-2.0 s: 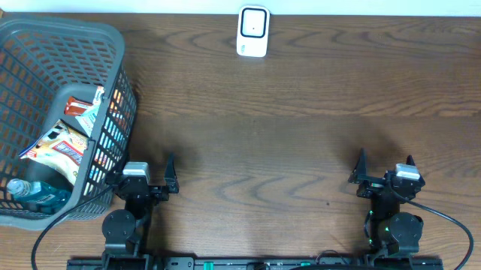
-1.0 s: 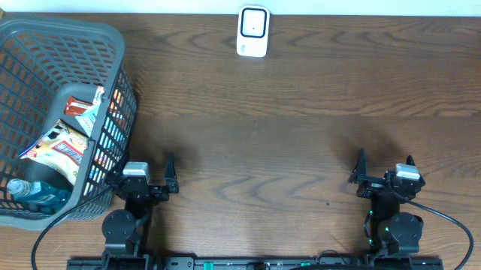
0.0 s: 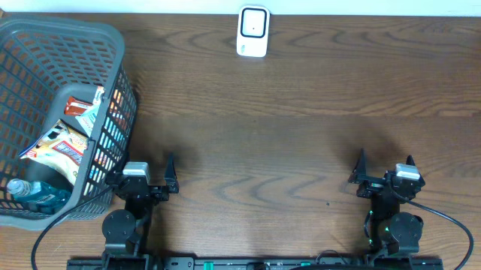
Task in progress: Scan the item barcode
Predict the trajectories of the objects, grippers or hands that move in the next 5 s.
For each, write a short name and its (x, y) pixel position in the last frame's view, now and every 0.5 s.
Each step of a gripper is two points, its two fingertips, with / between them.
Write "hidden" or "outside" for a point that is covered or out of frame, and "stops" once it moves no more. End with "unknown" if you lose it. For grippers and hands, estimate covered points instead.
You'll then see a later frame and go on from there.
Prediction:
robot's left gripper: (129, 153)/(169, 154) (129, 153)/(169, 154) (148, 148)/(185, 157) (145, 132)/(185, 145) (117, 116)/(161, 111) (16, 163)/(45, 120) (15, 198)/(29, 156) (27, 202)/(38, 164) (25, 211)/(35, 174) (20, 207)/(22, 194) (24, 204)/(27, 191)

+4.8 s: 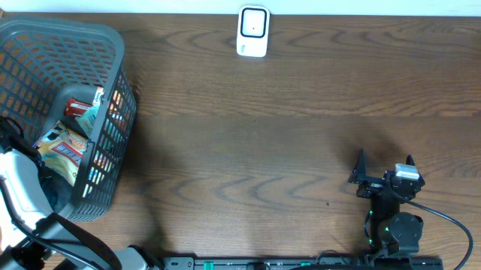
teal mouthwash bottle: (32, 192) hidden (12, 132) (57, 106) (118, 87) (190, 86) (227, 109) hidden hidden hidden hidden
robot's left gripper: (21, 206)/(23, 193) (11, 191)/(13, 176) outside/(1, 140) (50, 122)/(51, 110) (110, 96)/(114, 87) (188, 91)/(198, 85) (220, 107)/(232, 108) (226, 107)/(238, 108) (226, 107)/(237, 107) (237, 111)/(248, 114) (237, 113)/(258, 121)

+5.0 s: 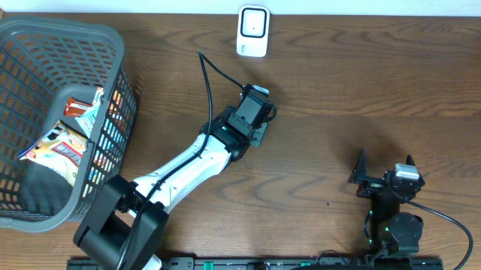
robot's left gripper: (237, 113)/(258, 121) (225, 109)/(259, 122) (183, 107)/(227, 114) (138, 123)/(187, 121) (99, 138)/(146, 123) (85, 148)/(129, 127) (77, 155)/(120, 130) (64, 161)/(105, 132) (43, 180)/(80, 144) (43, 179)/(77, 142) (22, 162)/(52, 121)

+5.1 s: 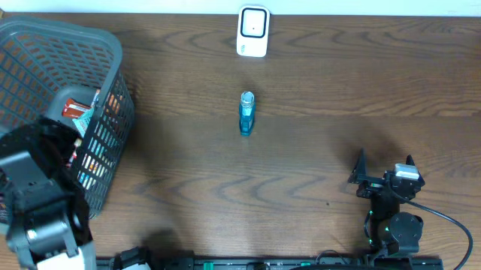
yellow snack bag: (58, 153) (58, 153) (58, 153) (57, 154) (44, 152) (35, 154) (37, 157) (39, 143) (40, 119) (45, 110) (51, 105)
grey plastic basket: (56, 124) (56, 124) (56, 124) (56, 124) (57, 126) (57, 127) (59, 127) (60, 128) (62, 128) stops
light teal wipes packet: (90, 124) (90, 124) (90, 124) (90, 125) (89, 127) (90, 128) (92, 129) (95, 129) (98, 130) (102, 131) (105, 133)
robot's left gripper: (13, 166)/(41, 123) (25, 185)/(43, 147) (60, 175)/(75, 150) (70, 164)/(71, 162) (44, 156)/(45, 153) (41, 167)/(42, 165) (46, 168)/(47, 166) (52, 157)/(53, 155) (40, 132)/(41, 130) (72, 118)/(73, 117) (75, 117)/(76, 116)

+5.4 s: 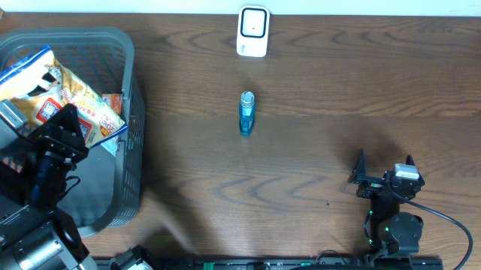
yellow snack bag: (56, 101) (50, 97) (45, 91) (50, 74) (158, 77) (259, 104) (282, 118) (287, 128) (290, 133) stops
robot's left gripper: (68, 109)/(69, 108) (60, 106)/(62, 104) (54, 99)/(56, 98) (44, 80)/(46, 79) (167, 80)/(169, 81) (272, 108)/(274, 108) (284, 132)/(286, 133) (270, 131)/(301, 139) (254, 122)/(291, 131) (181, 120)/(227, 123) (113, 110)/(163, 96)

